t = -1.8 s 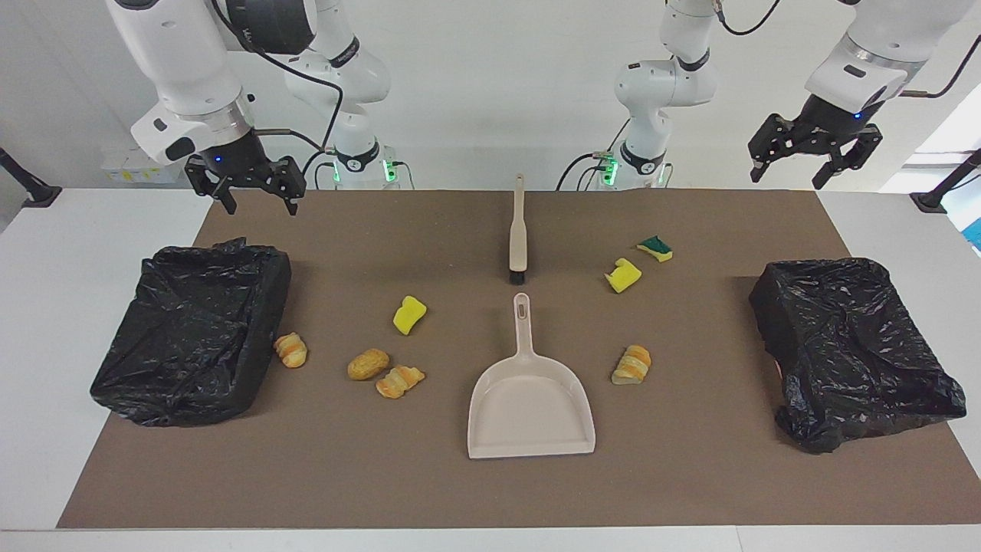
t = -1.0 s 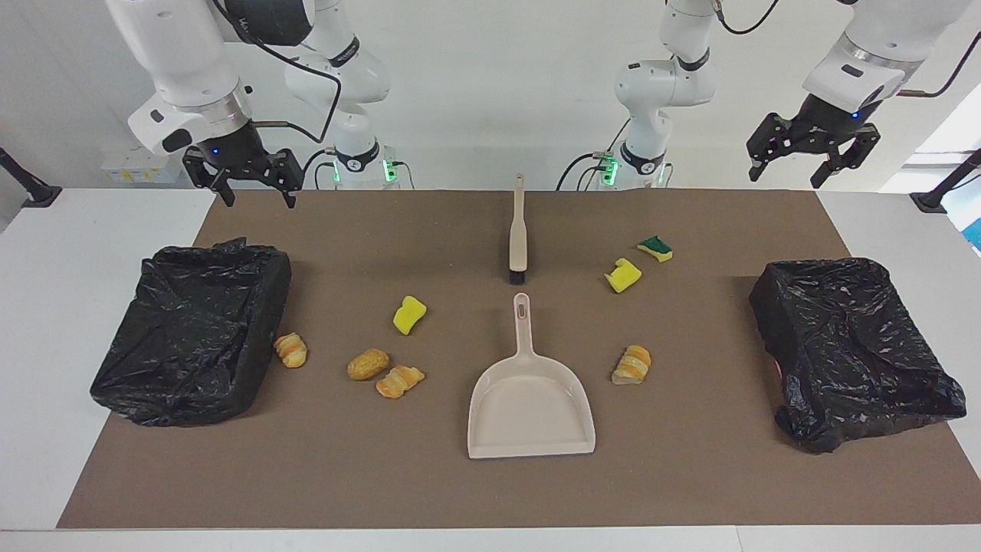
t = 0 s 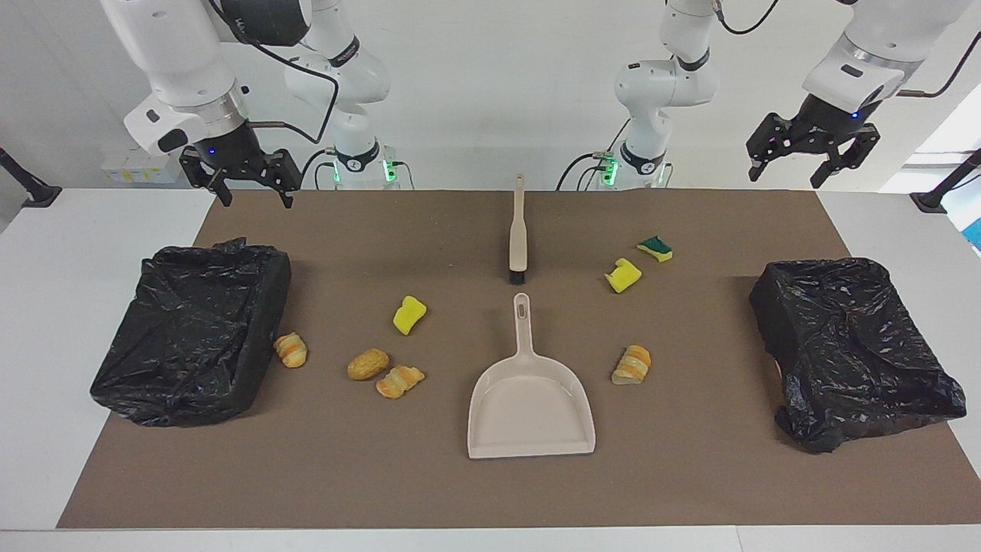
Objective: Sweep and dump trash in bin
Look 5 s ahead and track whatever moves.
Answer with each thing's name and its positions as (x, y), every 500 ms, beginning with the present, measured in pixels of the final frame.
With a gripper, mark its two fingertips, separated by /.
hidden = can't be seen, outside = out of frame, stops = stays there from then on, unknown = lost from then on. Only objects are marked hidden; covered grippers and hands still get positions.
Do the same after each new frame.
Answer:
robot's left gripper: (756, 177)/(814, 183) (756, 177)/(813, 183) (754, 177)/(812, 183) (753, 177)/(811, 183) (753, 177)/(811, 183) (723, 173)/(780, 181) (649, 158)/(701, 166) (579, 174)/(624, 181) (540, 186)/(581, 193) (515, 198)/(552, 205) (511, 204)/(546, 211)
robot's right gripper: (231, 202)/(287, 204) (231, 202)/(287, 204) (231, 202)/(287, 204) (231, 202)/(287, 204) (239, 206)/(295, 206) (268, 252)/(321, 244) (340, 278)/(388, 268) (438, 299)/(485, 292) (496, 331)/(540, 324) (500, 332)/(535, 326) (509, 331)/(524, 328)

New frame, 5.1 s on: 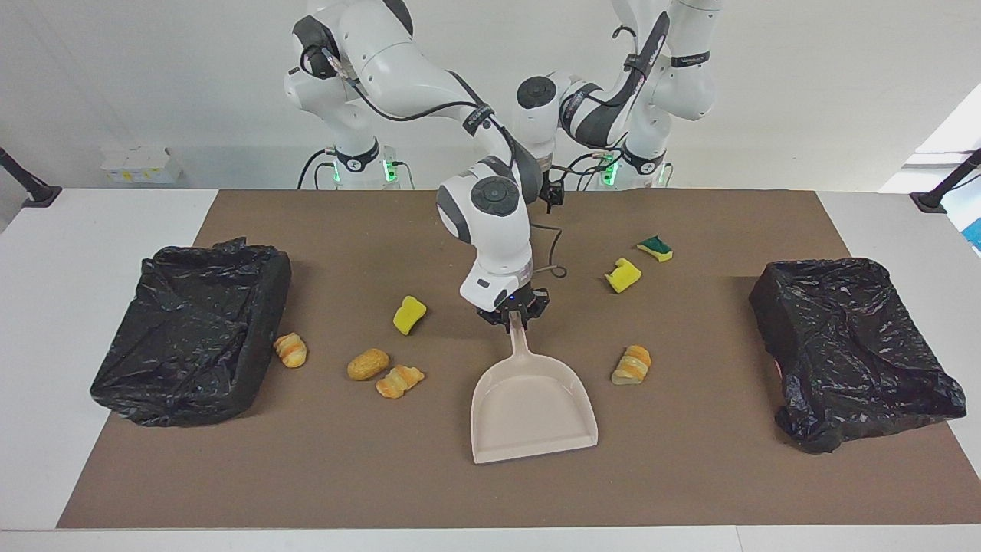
beige dustpan: (530, 399) (515, 389) (465, 357) (458, 328) (453, 317) (451, 314) (452, 305) (461, 304) stops
beige hand brush: hidden (519, 237) (518, 240) (539, 242) (581, 232) (637, 213) (678, 213) (676, 227) (655, 241) (625, 263) (593, 282)
yellow sponge: (622, 274) (622, 274) (622, 274) (622, 274) (622, 274) (622, 274) (622, 274) (622, 274) (622, 274) (598, 296) (565, 317)
green and yellow sponge: (655, 248) (655, 248) (655, 248) (655, 248) (655, 248) (655, 248) (655, 248) (655, 248) (640, 257) (609, 279) (574, 298)
robot's left gripper: (511, 204)/(546, 211) (514, 206)/(543, 212) (524, 210)/(533, 212) (541, 206)/(550, 207) (571, 197)/(581, 195) (618, 171)/(628, 167) (644, 174)/(653, 168) (643, 197)/(651, 191) (626, 210)/(635, 205) (597, 234)/(606, 231) (576, 248)/(586, 247)
robot's right gripper: (509, 330)/(523, 328) (469, 325)/(483, 319) (400, 300)/(413, 291) (391, 287)/(400, 276) (384, 287)/(391, 274) (385, 287)/(390, 275) (386, 287)/(391, 274) (395, 298)/(397, 286) stops

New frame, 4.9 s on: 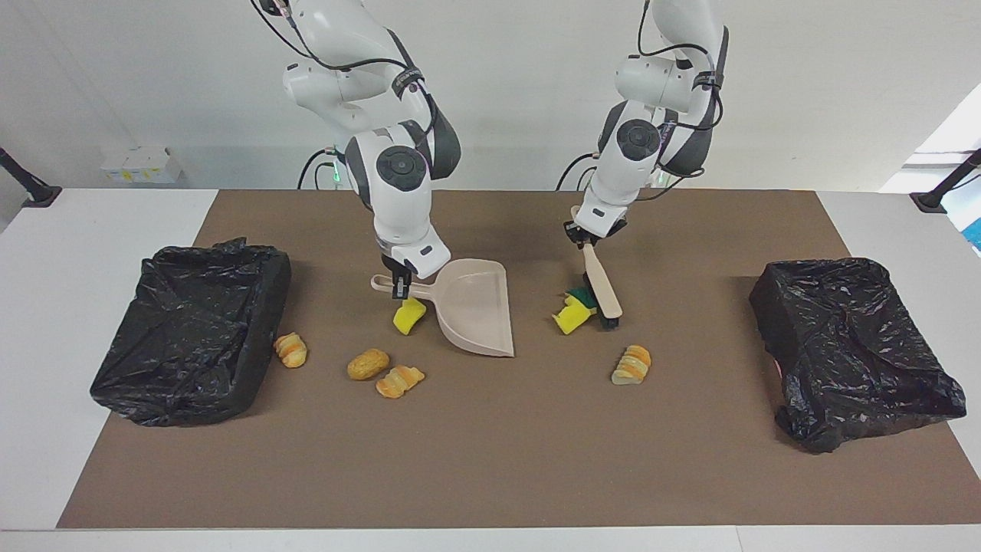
beige hand brush: (599, 282) (566, 281) (537, 281) (519, 281) (553, 287) (634, 316) (670, 331) (670, 338) (602, 320) (528, 288) (510, 267)
yellow sponge: (572, 316) (539, 320) (518, 324) (503, 326) (506, 325) (506, 325) (506, 325) (506, 325) (504, 327) (489, 327) (469, 326)
green and yellow sponge: (581, 299) (547, 293) (524, 294) (506, 294) (509, 294) (509, 294) (509, 294) (509, 294) (507, 296) (502, 297) (498, 300)
striped croissant piece: (632, 365) (632, 365) (632, 365) (632, 365) (632, 365) (632, 365) (632, 365) (622, 364) (576, 354) (515, 333) (501, 324)
robot's left gripper: (580, 247)/(590, 245) (561, 245)/(571, 246) (527, 237)/(537, 240) (516, 243)/(527, 246) (543, 245)/(554, 247) (624, 271)/(635, 272) (684, 287)/(696, 288) (676, 294)/(688, 296) (604, 280)/(615, 283) (535, 246)/(545, 251) (519, 235)/(530, 239)

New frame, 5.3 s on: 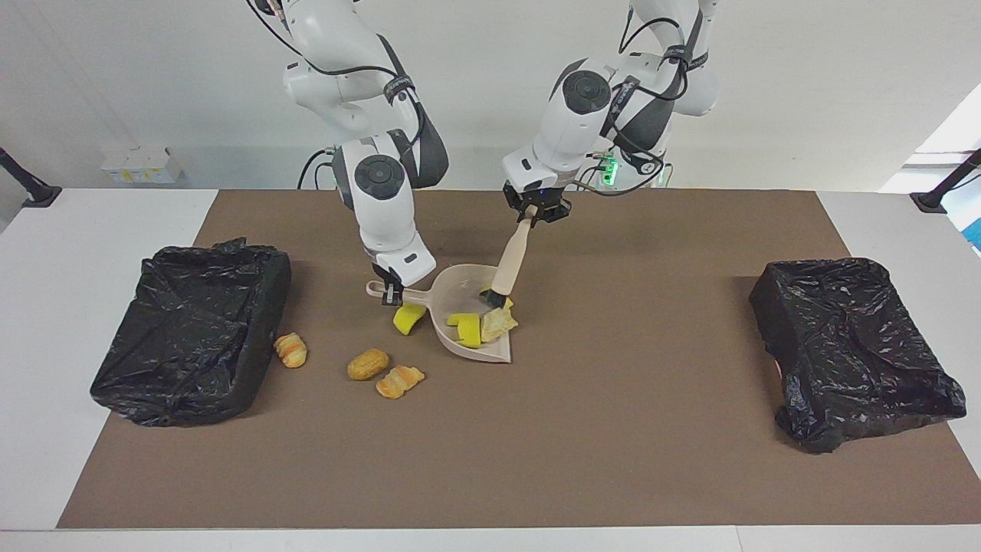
beige dustpan: (464, 310) (484, 316) (473, 318) (448, 314) (412, 301) (344, 283) (241, 271) (162, 277) (135, 287) (131, 292) (125, 287)
beige hand brush: (510, 259) (531, 237) (542, 229) (534, 224) (524, 225) stops
yellow sponge: (466, 328) (479, 334) (466, 338) (441, 334) (406, 323) (339, 304) (232, 291) (157, 296) (156, 311) stops
green and yellow sponge: (497, 302) (513, 299) (489, 305) (459, 298) (424, 284) (358, 265) (255, 253) (181, 262) (165, 276) (170, 286) (176, 288)
striped croissant piece: (497, 324) (513, 325) (502, 327) (479, 321) (444, 307) (378, 288) (273, 279) (215, 293) (250, 291) stops
robot's left gripper: (521, 220)/(531, 224) (534, 194)/(545, 197) (544, 188)/(555, 187) (521, 188)/(531, 187) (514, 192)/(523, 191) (513, 197)/(522, 197) (513, 199)/(522, 198) (503, 202)/(532, 201) (500, 218)/(540, 218) (558, 230)/(605, 234) (667, 227)/(719, 229)
robot's right gripper: (398, 304)/(400, 292) (413, 306)/(417, 294) (398, 315)/(402, 302) (370, 309)/(374, 296) (332, 302)/(335, 288) (268, 285)/(271, 270) (151, 265)/(157, 251) (56, 253)/(63, 238) (17, 258)/(24, 243) (45, 250)/(54, 235) (25, 246)/(33, 231)

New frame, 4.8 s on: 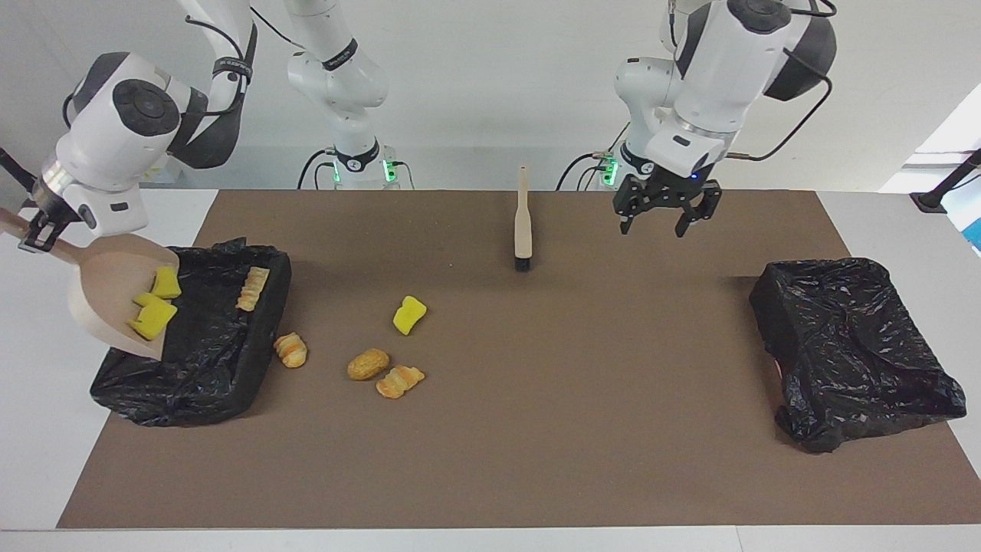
beige dustpan: (120, 288) (136, 284) (133, 273) (150, 270) (204, 276) (251, 290) (285, 313) (336, 334) (417, 349) (491, 363) (521, 371)
yellow sponge: (152, 317) (173, 313) (195, 316) (197, 326) (191, 329) stops
green and yellow sponge: (166, 284) (195, 297) (198, 300) (191, 300) stops
robot's left gripper: (627, 231)/(678, 233) (723, 197)/(777, 200) (734, 172)/(789, 176) (744, 163)/(799, 167) (745, 159)/(801, 163) (745, 159)/(801, 163) (742, 159)/(799, 163) (739, 157)/(795, 161) (737, 157)/(794, 161) (736, 156)/(793, 161) (740, 168)/(797, 172)
robot's right gripper: (27, 247)/(36, 232) (50, 235)/(59, 221) (50, 230)/(57, 215) (57, 228)/(63, 214) (107, 241)/(116, 228) (156, 248)/(167, 236) (209, 256)/(224, 246) (287, 262)/(303, 256) (398, 276)/(414, 273) (483, 293)/(497, 292) (509, 306)/(533, 305)

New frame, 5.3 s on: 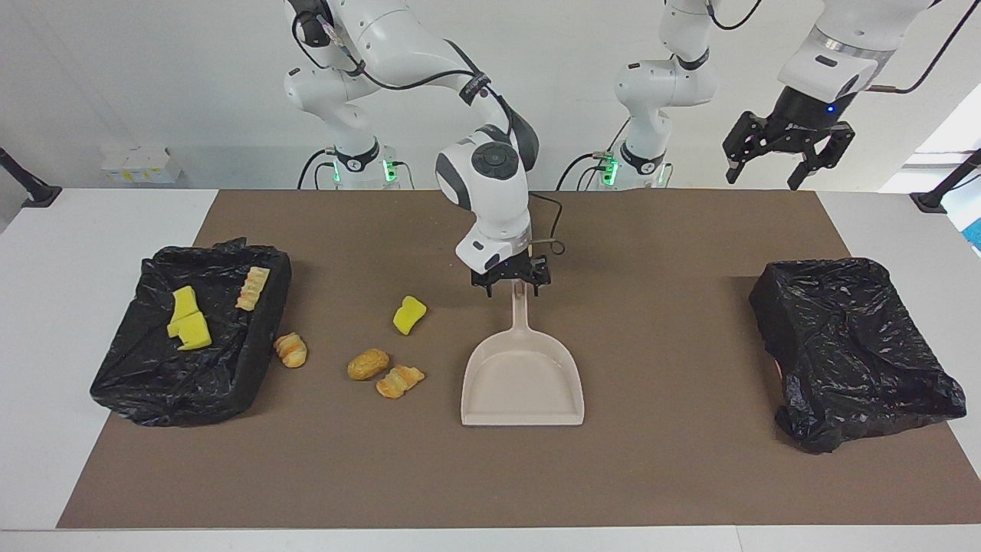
beige hand brush: (523, 227) (523, 227) (523, 227) (523, 227) (524, 227) (518, 227) (489, 230) (426, 240) (315, 277) (290, 309) (279, 325)
robot's left gripper: (733, 180)/(790, 185) (704, 217)/(761, 224) (656, 245)/(712, 251) (585, 277)/(635, 282) (538, 301)/(584, 306) (523, 304)/(567, 308) (511, 310)/(554, 315) (510, 311)/(544, 315) (508, 309)/(541, 313) (517, 312)/(531, 313) (531, 306)/(545, 309)
robot's right gripper: (492, 294)/(535, 293) (506, 241)/(545, 244) (502, 198)/(538, 202) (495, 191)/(528, 196) (504, 193)/(531, 196) (511, 196)/(522, 197) (499, 191)/(509, 192) (429, 198)/(440, 199) (319, 231)/(331, 233) (293, 266)/(306, 267) (279, 287)/(292, 289)

